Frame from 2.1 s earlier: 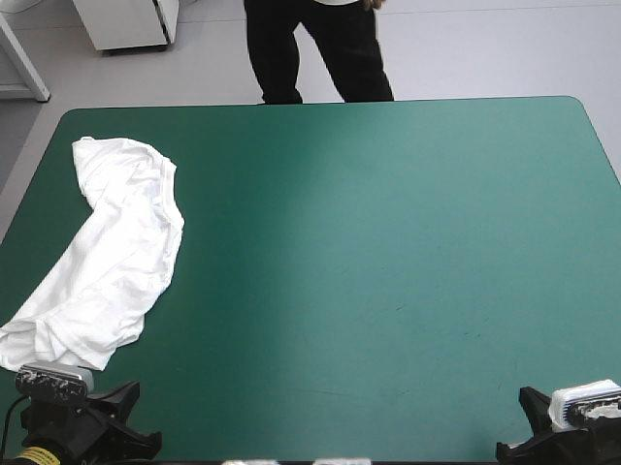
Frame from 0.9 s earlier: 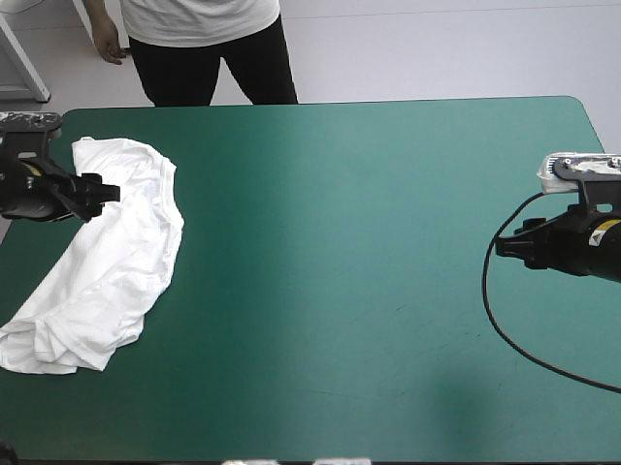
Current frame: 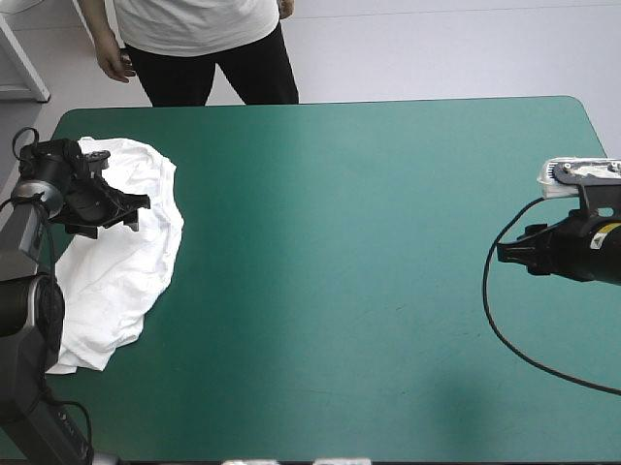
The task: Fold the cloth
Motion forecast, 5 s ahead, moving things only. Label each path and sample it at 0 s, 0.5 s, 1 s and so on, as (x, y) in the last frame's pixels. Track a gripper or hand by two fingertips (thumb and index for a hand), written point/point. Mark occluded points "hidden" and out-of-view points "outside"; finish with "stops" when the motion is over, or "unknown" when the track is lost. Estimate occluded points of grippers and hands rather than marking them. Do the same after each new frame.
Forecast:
white T-shirt: (109, 260) (111, 258) (166, 253) (222, 248) (314, 283) (342, 300) stops
left gripper: (91, 236)/(135, 230) (110, 239)/(141, 232) (189, 243)/(207, 239) (270, 248)/(275, 247) (359, 314)/(365, 312) (379, 319)/(390, 312) (302, 226)/(322, 199) (232, 254)/(259, 261) (250, 265)/(273, 274) (264, 268)/(277, 272) (269, 269)/(275, 268)
right gripper: (519, 237)/(528, 229) (529, 237)/(537, 228) (533, 236)/(540, 227) (537, 235)/(544, 227) (568, 225)/(575, 256) (573, 221)/(577, 262) (562, 222)/(567, 264) (553, 222)/(557, 265) (553, 222)/(557, 265) (536, 221)/(541, 263) (487, 231)/(509, 253)
hand on the right: (280, 15)/(285, 17) (281, 18)/(286, 20) (283, 20)/(288, 21) (284, 21)/(289, 22) (284, 20)/(289, 21) (286, 22)/(291, 23) stops

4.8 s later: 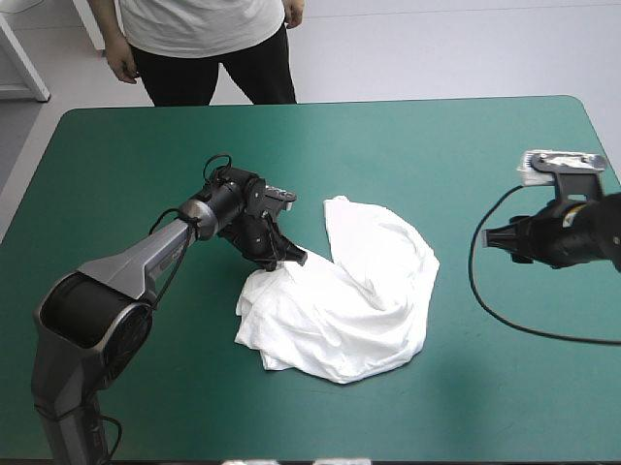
white T-shirt: (343, 298) (343, 298) (343, 298) (343, 298) (338, 292) (323, 225) (302, 157) (296, 151) (310, 197) (325, 244) (330, 260)
left gripper: (269, 269)/(275, 268) (269, 269)/(275, 268) (269, 269)/(275, 268) (269, 269)/(275, 268) (252, 255)/(258, 254) (190, 171)/(196, 171) (98, 62)/(104, 65) (70, 33)/(76, 36) (139, 98)/(144, 100) (207, 163)/(213, 163) (222, 182)/(239, 180)
right gripper: (511, 221)/(519, 261) (455, 244)/(497, 243) (443, 252)/(471, 251) (432, 260)/(444, 259) (437, 251)/(443, 250) (471, 183)/(476, 183) (548, 84)/(554, 83) (579, 51)/(585, 49) (521, 108)/(527, 107) (462, 166)/(468, 165) (437, 182)/(460, 183)

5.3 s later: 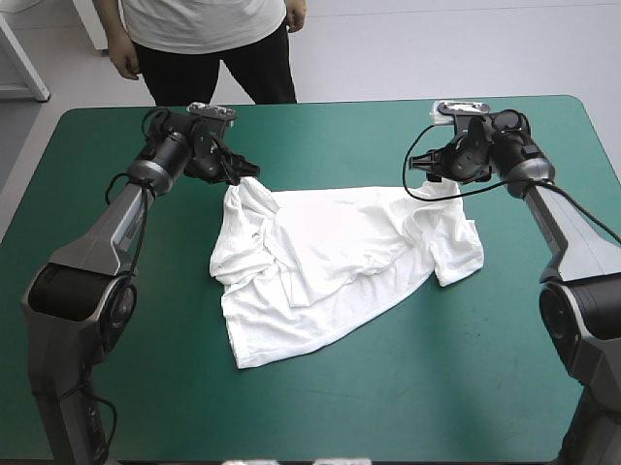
white T-shirt: (330, 260) (330, 260) (330, 260) (330, 260) (330, 260) (330, 260) (330, 260) (328, 259) (327, 218) (325, 136) (293, 145)
left gripper: (215, 179)/(242, 175) (173, 163)/(199, 160) (184, 204)/(217, 206) (197, 236)/(233, 238) (214, 245)/(239, 245) (232, 243)/(239, 243) (233, 243)/(239, 243) (225, 231)/(231, 231) (184, 157)/(190, 158) (109, 38)/(114, 41) (27, 33)/(33, 37)
right gripper: (433, 180)/(470, 181) (464, 172)/(509, 172) (472, 176)/(517, 176) (477, 180)/(523, 181) (477, 185)/(524, 185) (475, 205)/(517, 208) (466, 245)/(501, 252) (466, 259)/(489, 263) (505, 202)/(512, 201) (554, 99)/(561, 98) outside

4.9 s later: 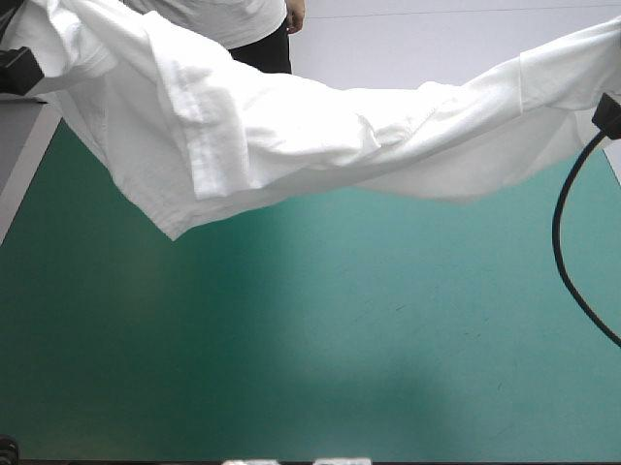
white T-shirt: (291, 124) (301, 221) (336, 286) (340, 282) stops
left gripper: (17, 0)/(22, 3) (65, 151)/(71, 156) (174, 232)/(179, 236) (219, 227)/(225, 227) (222, 230)/(229, 230) (191, 231)/(219, 224) (177, 239)/(200, 219) (196, 288)/(219, 265) (230, 349)/(264, 350) (250, 357)/(268, 355) (257, 357)/(263, 356)
right gripper: outside (600, 176)/(604, 172) (515, 238)/(521, 236) (480, 230)/(486, 231) (469, 232)/(481, 234) (470, 237)/(508, 241) (493, 233)/(521, 249) (506, 225)/(513, 262) (508, 225)/(515, 263) (512, 225)/(520, 264) (508, 251)/(546, 256)

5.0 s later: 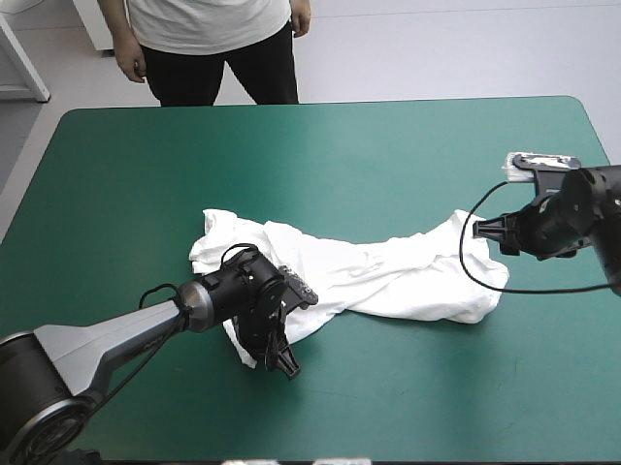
white T-shirt: (340, 281) (340, 281) (340, 281) (341, 268) (344, 215) (327, 159) (316, 160) (316, 208) (344, 279) (341, 289) (341, 290)
left gripper: (257, 357)/(263, 357) (257, 357)/(263, 357) (258, 356)/(264, 355) (251, 321)/(257, 320) (213, 180)/(218, 182) (180, 91)/(184, 94) outside outside (167, 148)/(172, 151) (206, 182)/(213, 182) (191, 177)/(207, 167)
right gripper: (507, 253)/(548, 256) (482, 250)/(519, 252) (477, 262)/(503, 264) (487, 245)/(494, 244) (519, 166)/(525, 166) (557, 107)/(563, 106) outside outside (498, 159)/(504, 160) (456, 174)/(462, 175) (459, 180)/(487, 184)
hand on the right: (294, 32)/(299, 37) (295, 32)/(300, 37) (295, 31)/(299, 35) (293, 30)/(298, 34) (293, 31)/(298, 35) (293, 31)/(298, 35) (294, 31)/(299, 35) (295, 32)/(300, 37) (294, 32)/(299, 37) (300, 22)/(310, 31) (295, 30)/(301, 36)

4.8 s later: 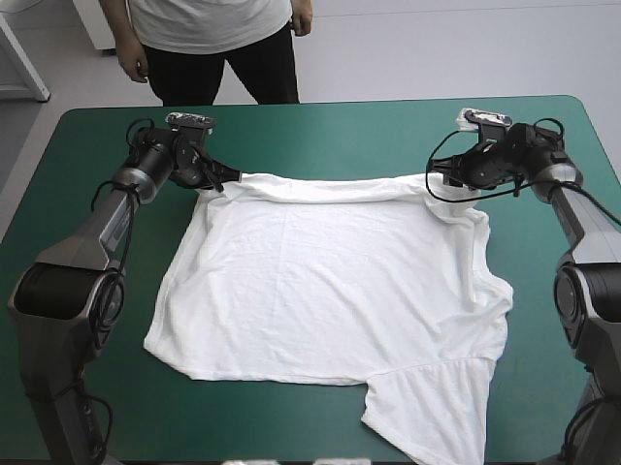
white T-shirt: (341, 290) (341, 290) (341, 290) (341, 290) (341, 290) (341, 290) (352, 286) (402, 273) (437, 248) stops
left gripper: (202, 187)/(214, 185) (171, 158)/(195, 137) (120, 209)/(138, 178) (114, 233)/(129, 197) (117, 236)/(133, 200) stops
right gripper: (451, 183)/(474, 188) (472, 175)/(510, 177) (509, 198)/(548, 200) (504, 314)/(551, 319) (495, 321)/(531, 327) (494, 328)/(513, 332) (522, 306)/(528, 306) (580, 244)/(586, 244) (599, 173)/(606, 174) (576, 170)/(598, 175) (520, 192)/(555, 195)
hand on the right: (295, 30)/(301, 36) (295, 31)/(301, 37) (295, 31)/(301, 37) (299, 31)/(304, 39) (300, 27)/(308, 35) (301, 25)/(310, 33) (297, 29)/(307, 38) (296, 31)/(306, 39) (294, 29)/(304, 36) (292, 31)/(301, 40) (275, 27)/(282, 40)

